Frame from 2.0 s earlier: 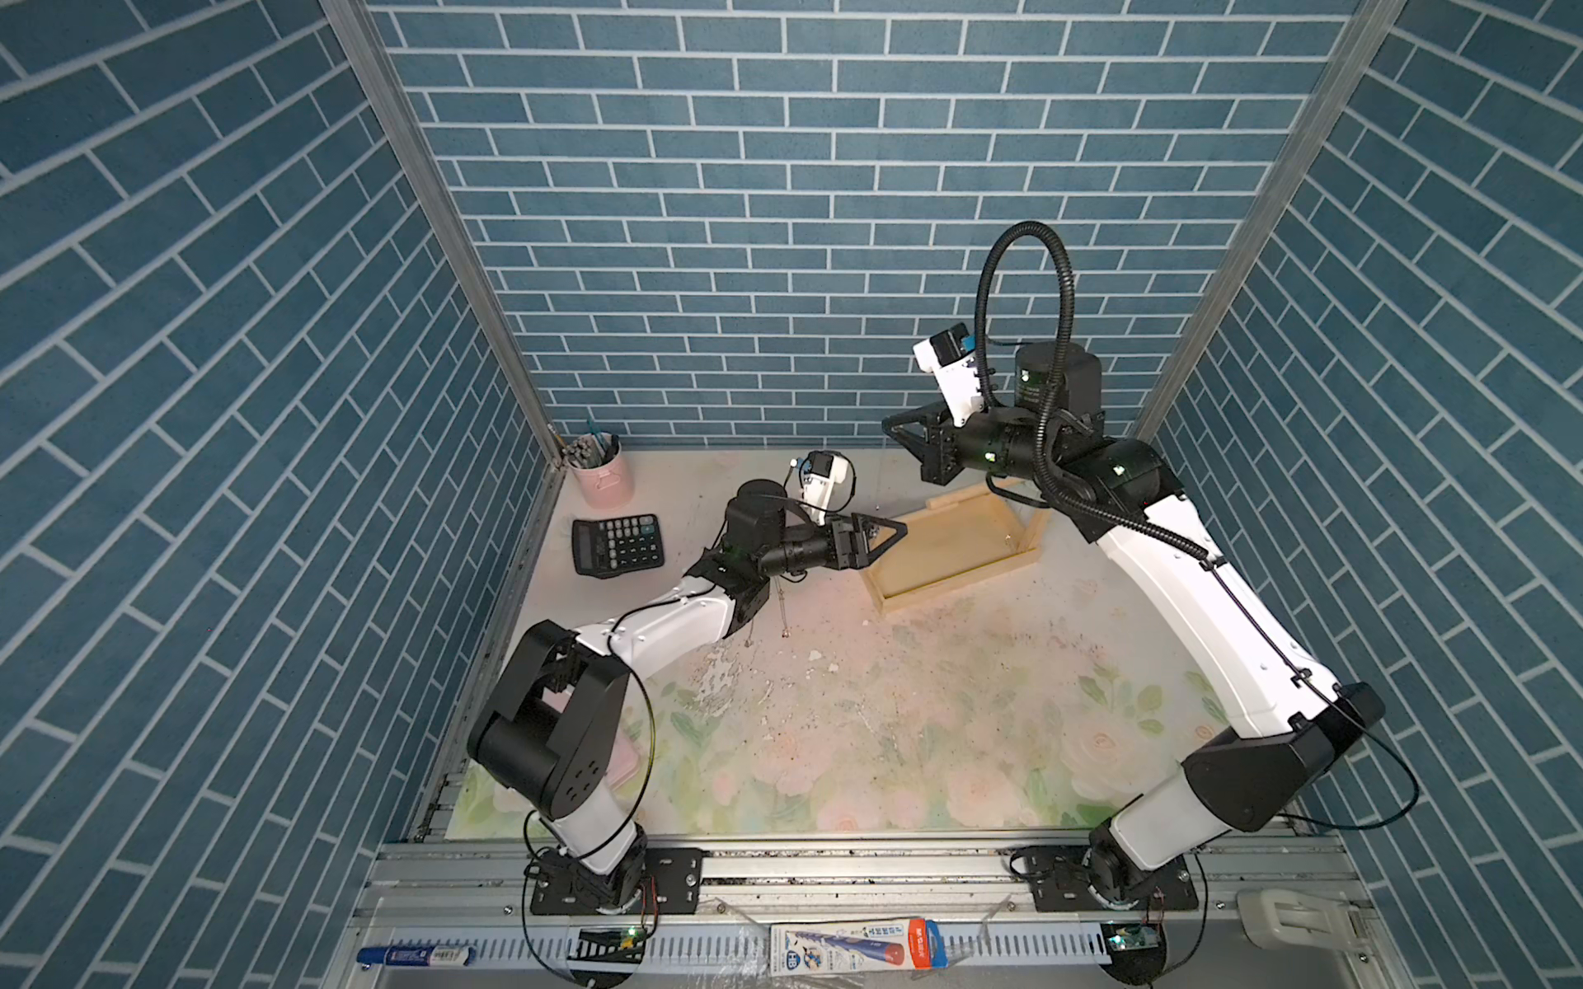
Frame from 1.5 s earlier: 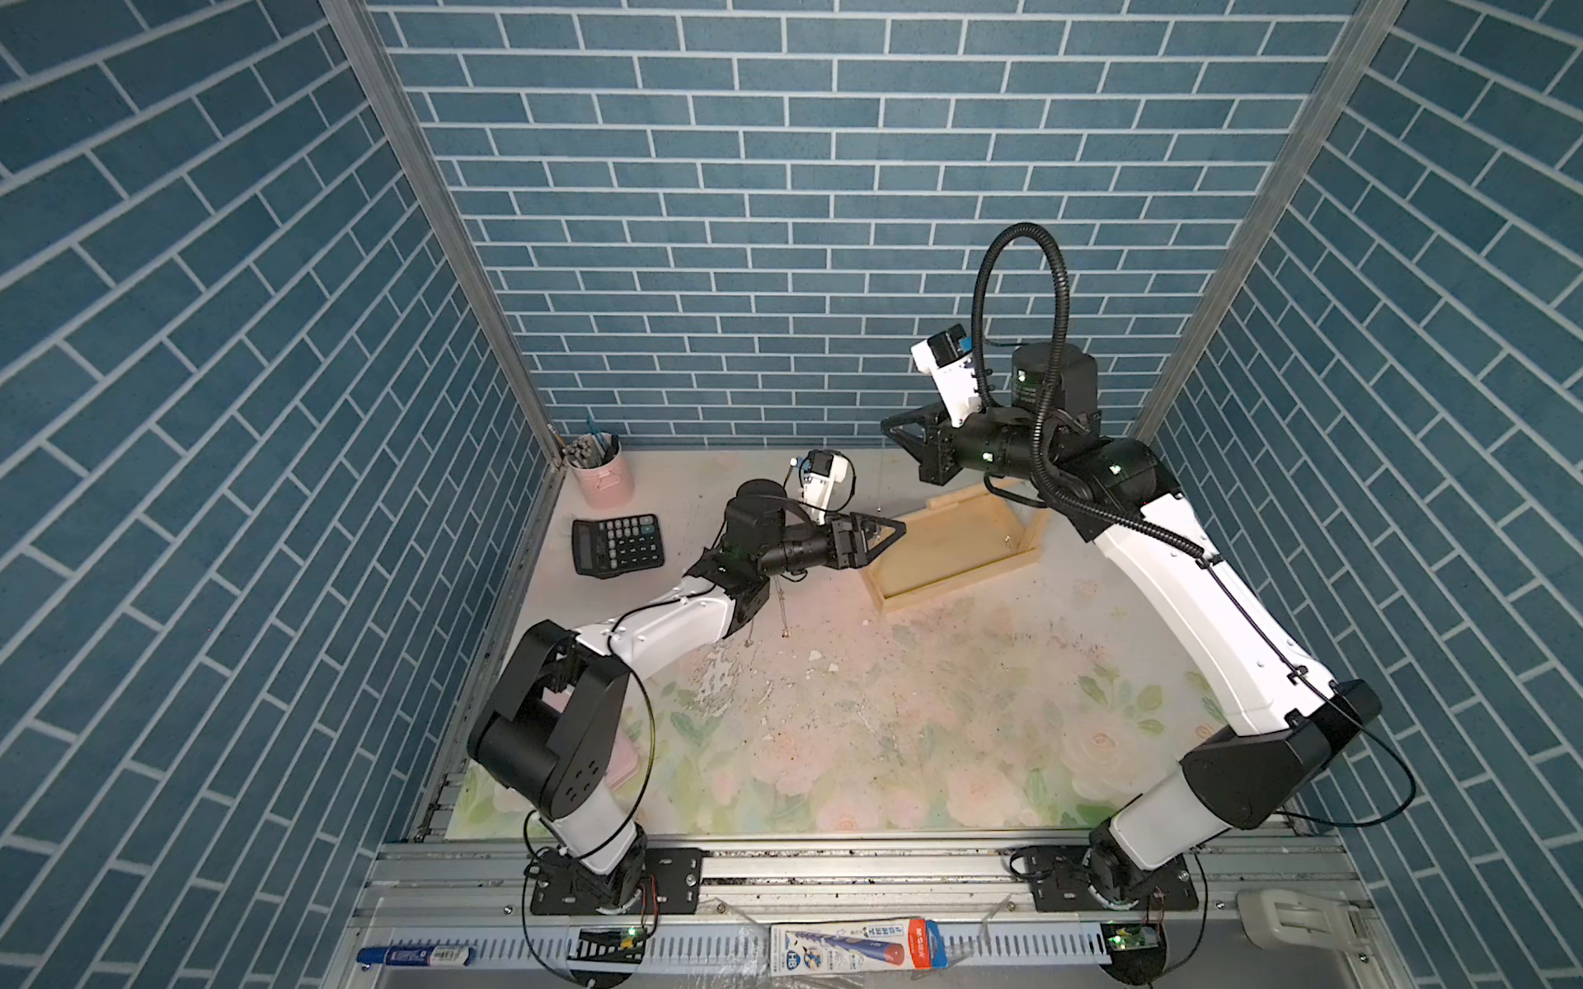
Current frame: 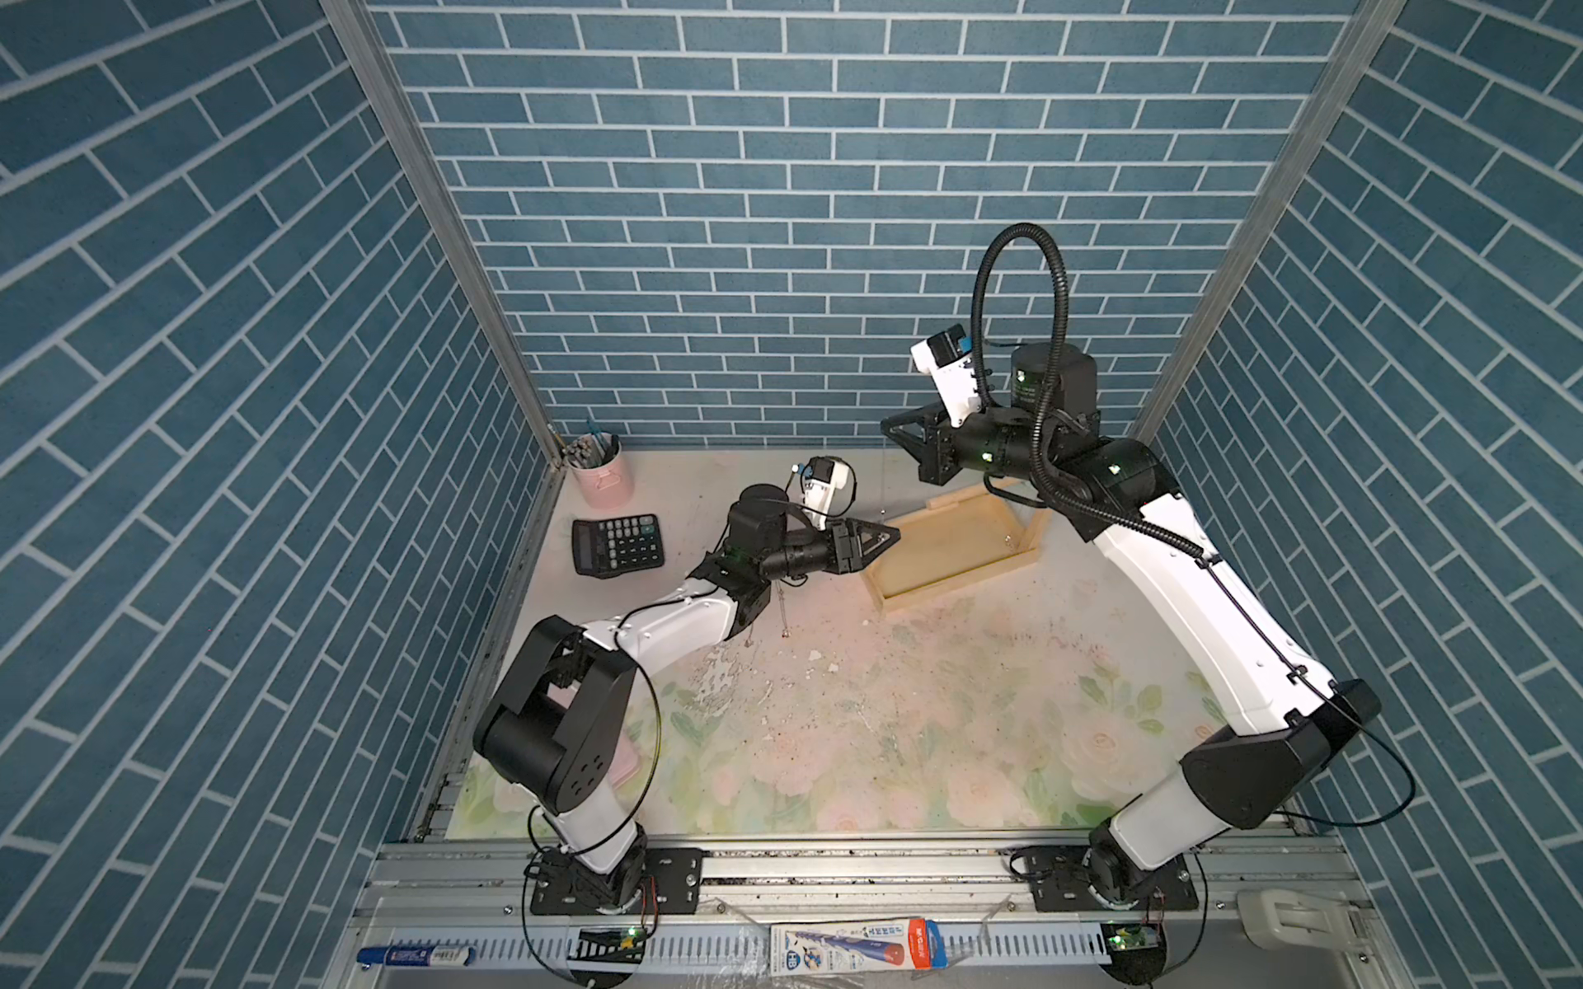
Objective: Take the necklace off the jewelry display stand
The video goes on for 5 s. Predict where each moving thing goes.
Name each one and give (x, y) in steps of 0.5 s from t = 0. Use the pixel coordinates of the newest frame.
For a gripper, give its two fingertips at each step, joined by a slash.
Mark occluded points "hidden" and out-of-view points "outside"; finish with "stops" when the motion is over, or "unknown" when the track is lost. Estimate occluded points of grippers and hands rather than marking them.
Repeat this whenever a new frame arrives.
thin silver necklace: (886, 492) (886, 492) (886, 492) (886, 492) (885, 492) (884, 494) (883, 497) (880, 514) (864, 537) (827, 556) (796, 565)
robot's left gripper: (883, 533)/(898, 534) (885, 533)/(896, 534) (886, 533)/(896, 534) (886, 535)/(895, 536) (888, 536)/(893, 536) (889, 536)/(892, 537) (889, 541)/(890, 541) (880, 564)/(882, 564) (865, 593)/(867, 593) (820, 616)/(822, 616) (791, 623)/(792, 622)
robot's right gripper: (883, 427)/(883, 426) (883, 426)/(883, 426) (883, 426)/(884, 426) (883, 426)/(884, 426) (883, 426)/(884, 426) (883, 426)/(884, 426) (883, 430)/(883, 430) (883, 449)/(884, 449) (869, 463)/(870, 463) (831, 487)/(831, 487) (797, 488)/(797, 488)

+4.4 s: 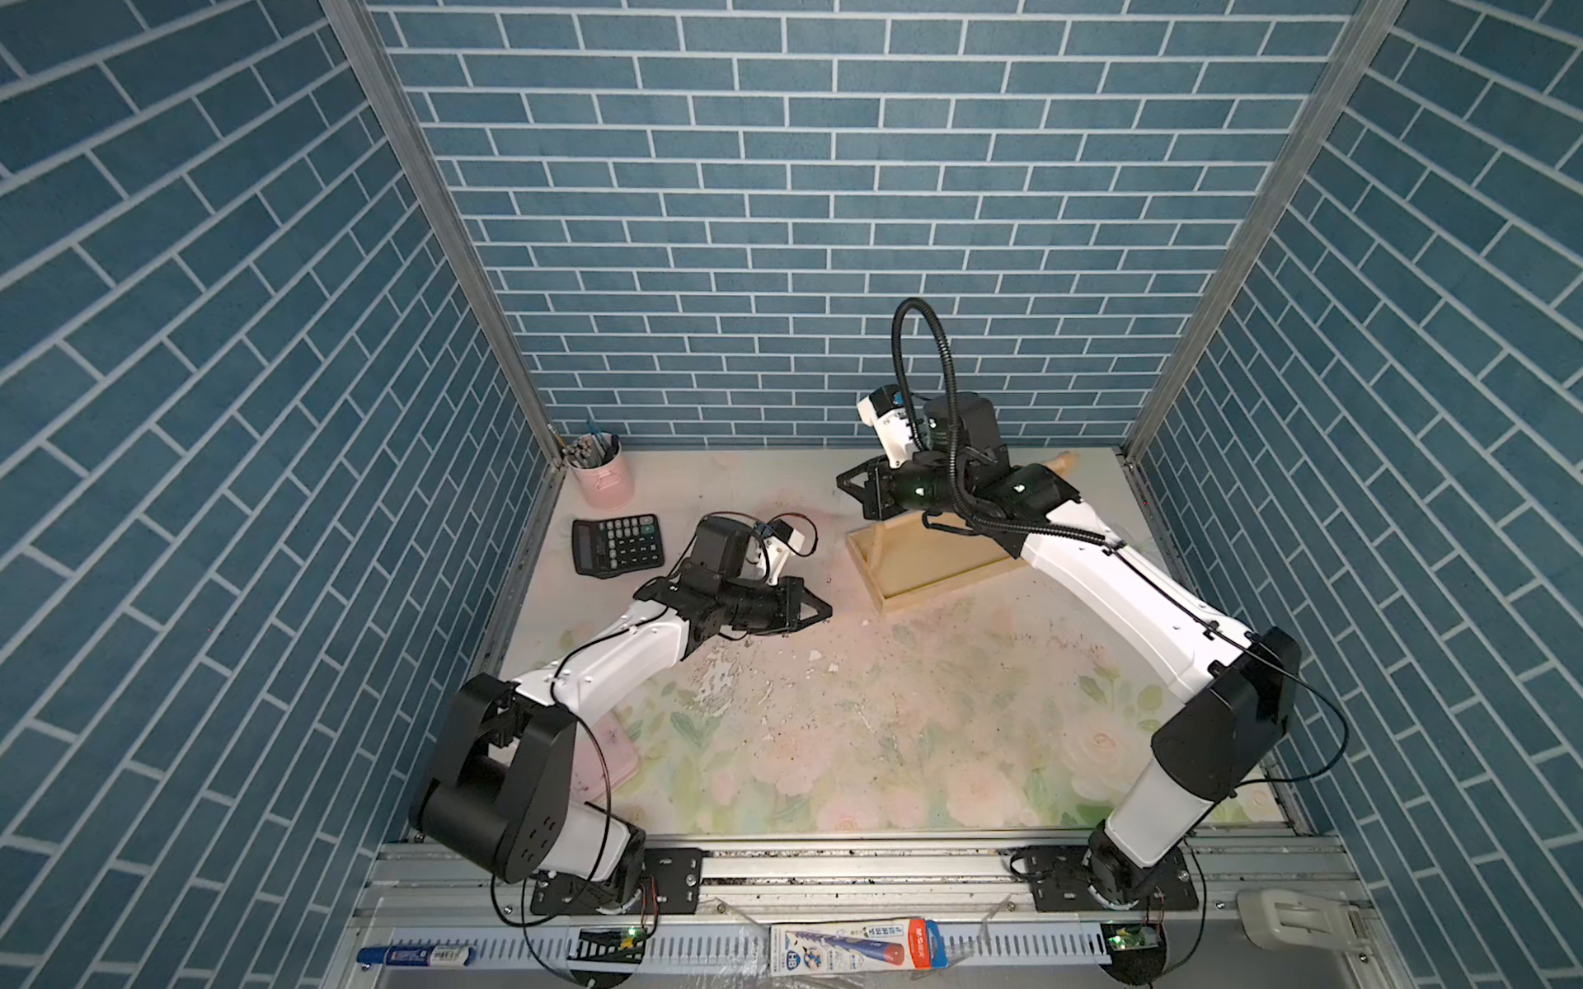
thin silver necklace: (834, 554) (799, 564) (787, 571) (791, 581) (801, 586) stops
robot's left gripper: (830, 612)/(832, 612) (791, 623)/(792, 622) (793, 628)/(794, 627) (804, 636)/(805, 636) (814, 635)/(814, 634) (815, 641)/(816, 641) (816, 638)/(817, 637) (813, 638)/(818, 636) (811, 637)/(820, 633) (805, 639)/(819, 632) (802, 627)/(820, 619)
robot's right gripper: (839, 481)/(839, 481) (804, 490)/(804, 489) (784, 496)/(784, 496) (784, 513)/(785, 513) (791, 521)/(792, 521) (792, 526)/(793, 526) stops

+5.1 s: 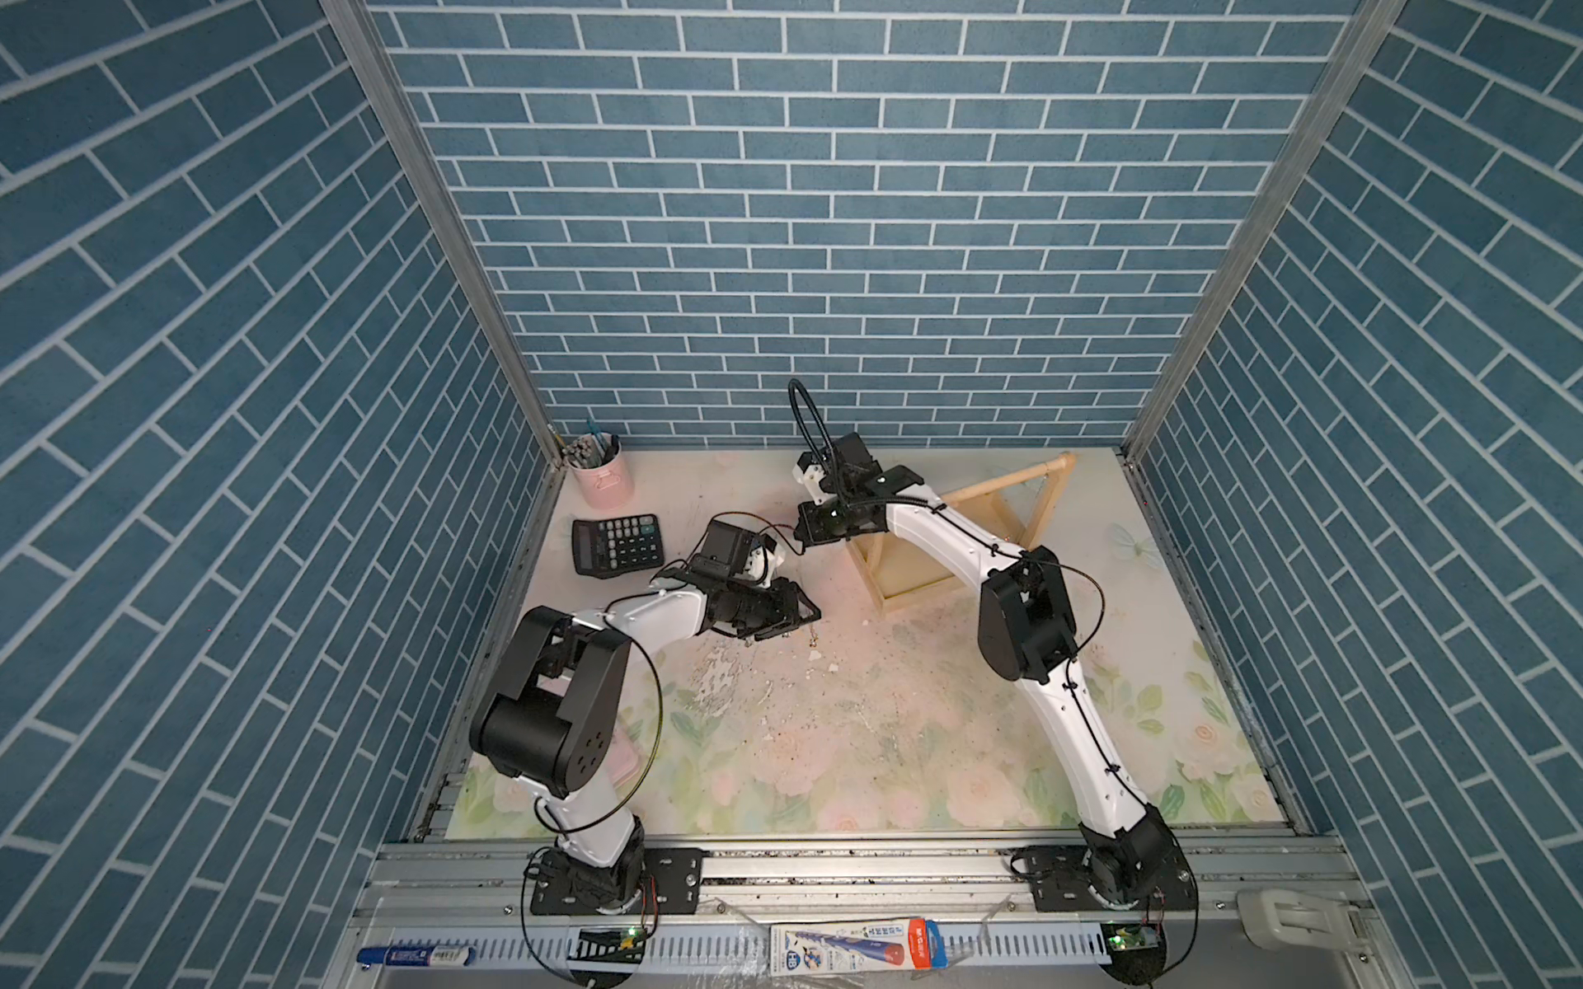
robot's left gripper: (800, 624)/(821, 616) (769, 614)/(806, 594) (771, 607)/(808, 584) (769, 605)/(804, 580) (771, 603)/(805, 577) (771, 605)/(805, 579) (771, 606)/(805, 580) (771, 606)/(805, 580) (771, 606)/(805, 580) (787, 609)/(818, 582) (811, 605)/(838, 576)

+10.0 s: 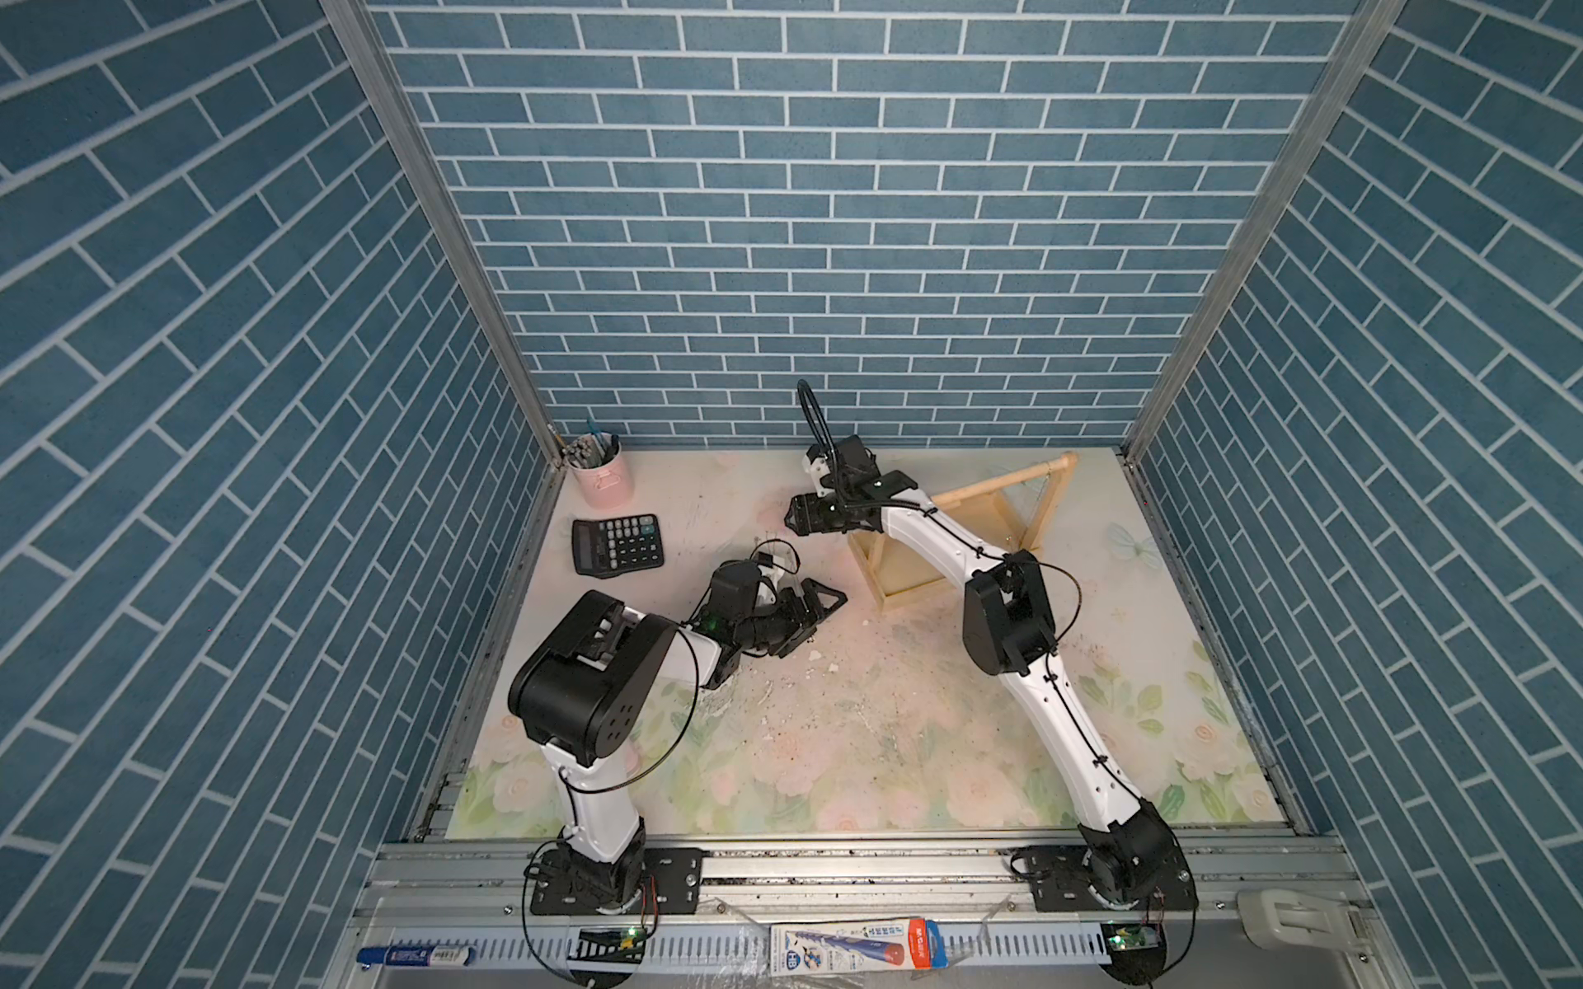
robot's left gripper: (816, 628)/(845, 600) (816, 627)/(846, 600) (816, 621)/(848, 593) (811, 574)/(852, 556) (839, 476)/(899, 481) (936, 479)/(1000, 509) (937, 460)/(1000, 498) (930, 460)/(987, 504) (943, 477)/(999, 523) (937, 482)/(996, 519) (929, 492)/(988, 522)
robot's right gripper: (786, 521)/(816, 517) (786, 514)/(817, 511) (782, 488)/(814, 484) (825, 429)/(861, 428) (980, 412)/(1019, 419) (1049, 471)/(1081, 482) (1053, 494)/(1075, 505) (1048, 481)/(1059, 487) stops

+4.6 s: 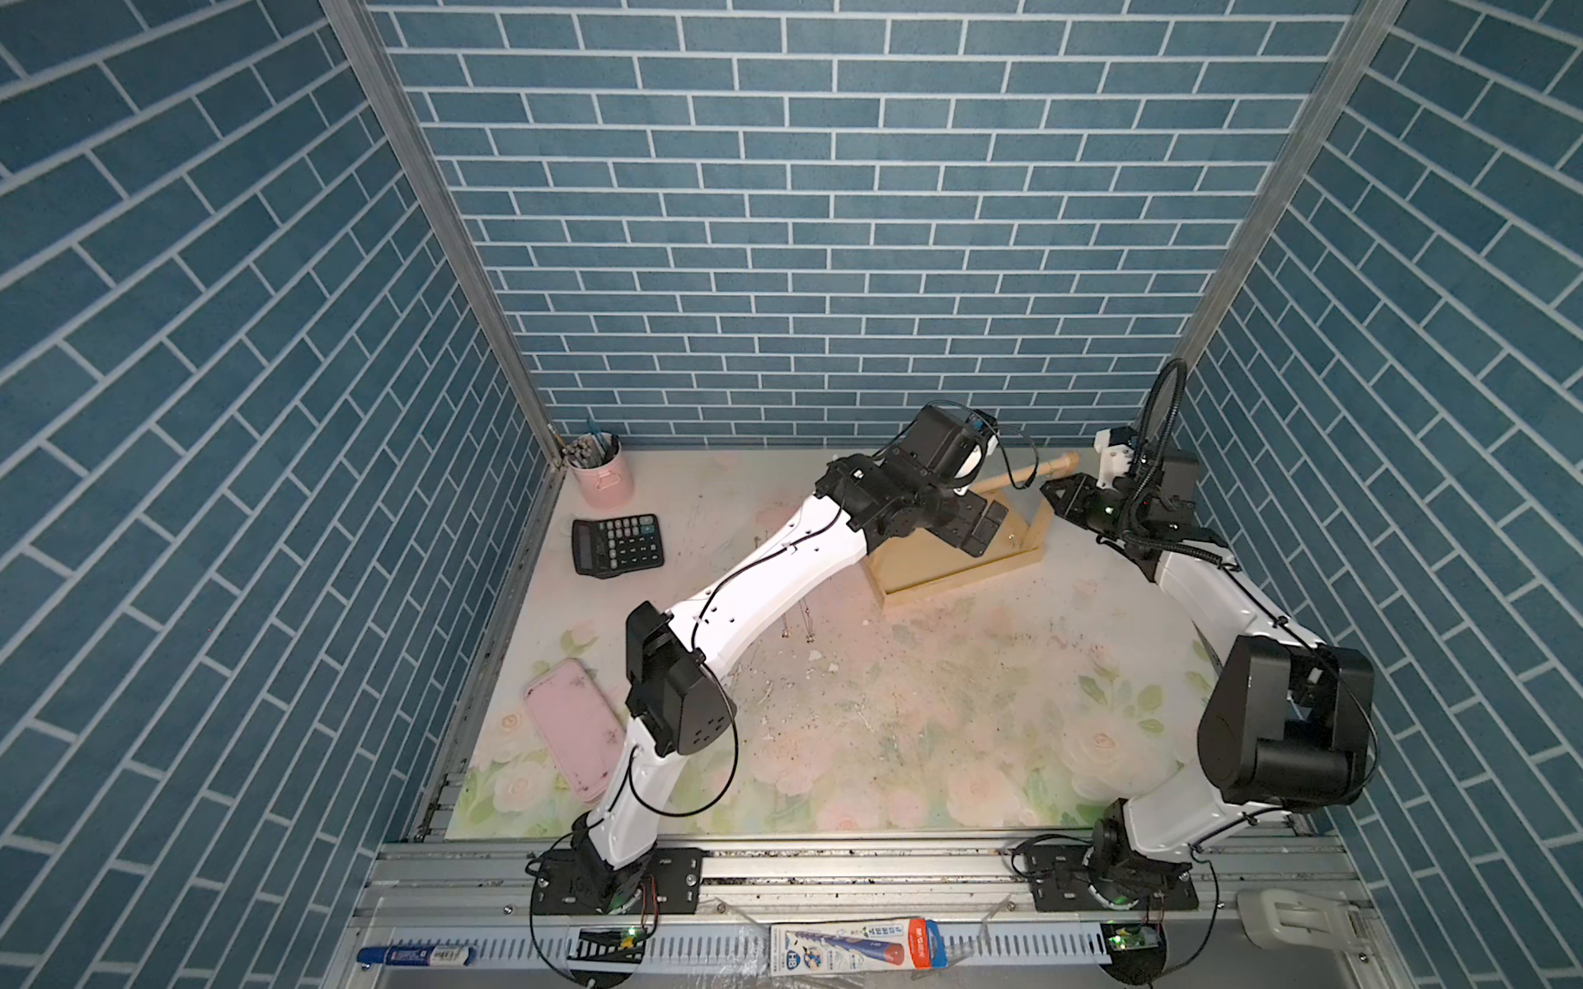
robot's left gripper: (936, 488)/(995, 523) (930, 493)/(990, 522) (930, 495)/(990, 522) (924, 497)/(984, 521) (917, 501)/(977, 520) (899, 500)/(959, 513) (883, 500)/(944, 509) (881, 501)/(941, 509) (870, 496)/(930, 501) stops
robot's right gripper: (1044, 486)/(1049, 488) (1047, 484)/(1052, 486) (1043, 481)/(1052, 486) (1037, 485)/(1037, 485) (1028, 489)/(1028, 489) (1006, 489)/(1006, 489) (965, 500)/(965, 500) (962, 509)/(965, 509) (971, 483)/(988, 482) (962, 503)/(982, 500) (960, 500)/(972, 497)

